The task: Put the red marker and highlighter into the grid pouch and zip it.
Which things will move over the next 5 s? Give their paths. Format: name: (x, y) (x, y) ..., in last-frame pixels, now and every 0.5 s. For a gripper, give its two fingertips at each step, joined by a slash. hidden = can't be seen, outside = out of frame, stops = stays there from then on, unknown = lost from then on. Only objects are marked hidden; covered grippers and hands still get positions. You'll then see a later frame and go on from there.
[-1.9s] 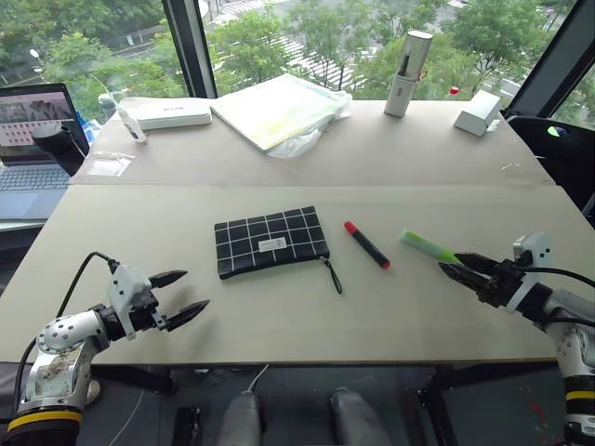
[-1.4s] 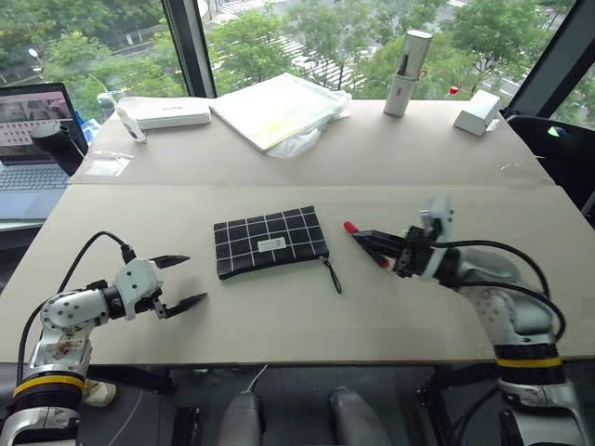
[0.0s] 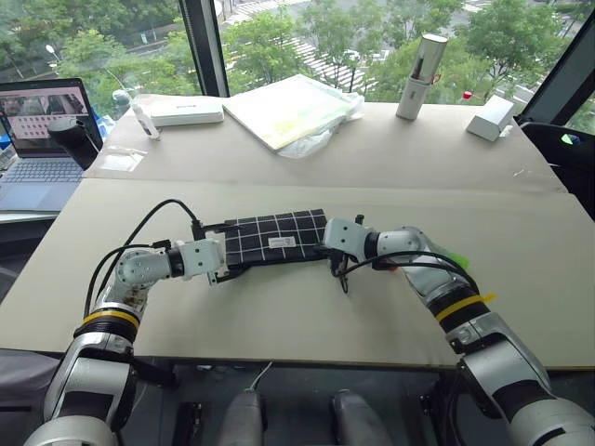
black grid pouch: (276, 239) (275, 237) (267, 223) (267, 207) (265, 206) (266, 206) (265, 208) (271, 210) (278, 210) (285, 215) (270, 213)
left gripper: (244, 227)/(251, 266) (249, 250)/(250, 260) (240, 246)/(242, 250) (243, 230)/(244, 233) (240, 232)/(242, 236) (242, 230)/(244, 234) (244, 230)/(246, 233) (246, 229)/(248, 232) (250, 229)/(252, 232) (252, 230)/(254, 234) (232, 222)/(234, 227)
right gripper: (317, 245)/(313, 249) (317, 243)/(314, 247) (346, 199)/(333, 212) (336, 220)/(320, 238) (330, 210)/(314, 224) (322, 212)/(316, 217) (305, 219)/(301, 223) (272, 230)/(269, 234) (309, 229)/(302, 243) (383, 216)/(370, 237) (450, 226)/(431, 241)

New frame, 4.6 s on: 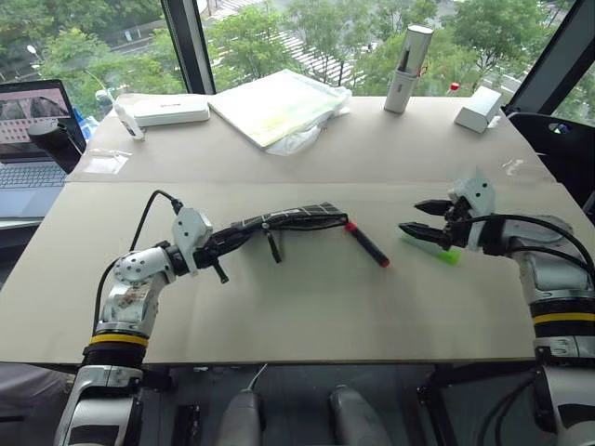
black grid pouch: (287, 220) (270, 214) (270, 218) (269, 221) (274, 221) (277, 222) (276, 224) (274, 224) (273, 217) (273, 216) (276, 222)
green highlighter: (431, 246) (431, 246) (429, 240) (415, 206) (333, 236) (332, 240) (333, 239) (311, 235) (287, 228) (278, 221) (280, 223)
left gripper: (250, 231)/(252, 235) (232, 223)/(234, 228) (232, 229)/(234, 234) (232, 231)/(234, 236) (238, 233)/(240, 237) (242, 235)/(244, 239) stops
right gripper: (414, 205)/(398, 225) (448, 229)/(430, 244) (439, 238)/(424, 251) (427, 209)/(413, 220) (344, 230)/(337, 248) (342, 234)/(337, 252) (342, 232)/(336, 249) (321, 228)/(314, 246) (292, 223)/(282, 247) (321, 186)/(308, 221) (356, 216)/(339, 245)

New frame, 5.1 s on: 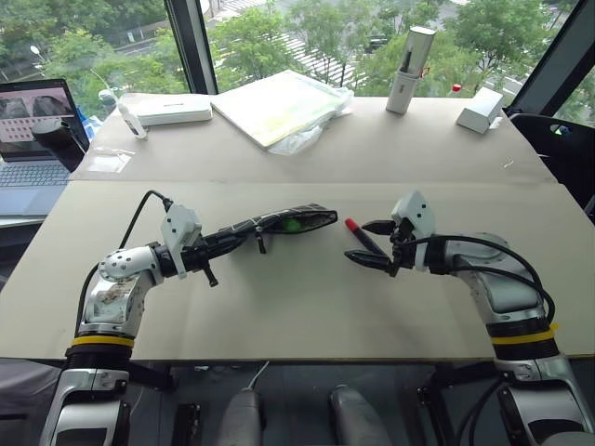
red and black marker: (369, 243) (369, 243) (373, 238) (342, 198) (300, 236) (306, 240) (307, 247) (314, 239) (322, 230) (315, 226) hidden
right gripper: (362, 227)/(344, 253) (381, 234)/(359, 252) (382, 240)/(373, 245) (357, 203)/(349, 214) (315, 235)/(308, 247) (319, 237)/(312, 249) (324, 243)/(318, 257) (329, 235)/(323, 248) (334, 227)/(328, 239) (326, 221)/(320, 235) (316, 208)/(310, 233)

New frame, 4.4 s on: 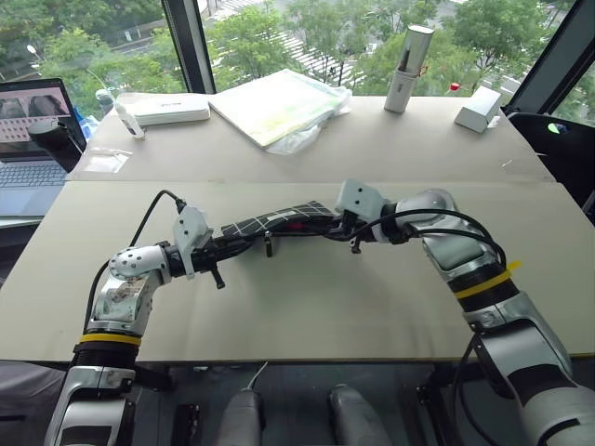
black grid pouch: (280, 222) (279, 220) (278, 217) (285, 226) (292, 226) (296, 228) (303, 225) (304, 226) (312, 235) (338, 248) (335, 250)
left gripper: (253, 238)/(255, 242) (254, 238)/(256, 242) (255, 238)/(257, 242) (257, 241)/(258, 244) (263, 242)/(265, 246) (266, 238)/(268, 242) (273, 239)/(274, 243) (271, 239)/(272, 243) (279, 247)/(280, 252) (302, 250)/(303, 261) (304, 249)/(309, 277)
right gripper: (328, 224)/(323, 235) (318, 210)/(312, 233) (308, 197)/(301, 231) (323, 277)/(313, 309) (274, 241)/(257, 266) (279, 246)/(276, 250) (361, 230)/(358, 234) (372, 243)/(363, 251) (449, 262)/(435, 271) (445, 274)/(430, 285) (450, 269)/(434, 279)

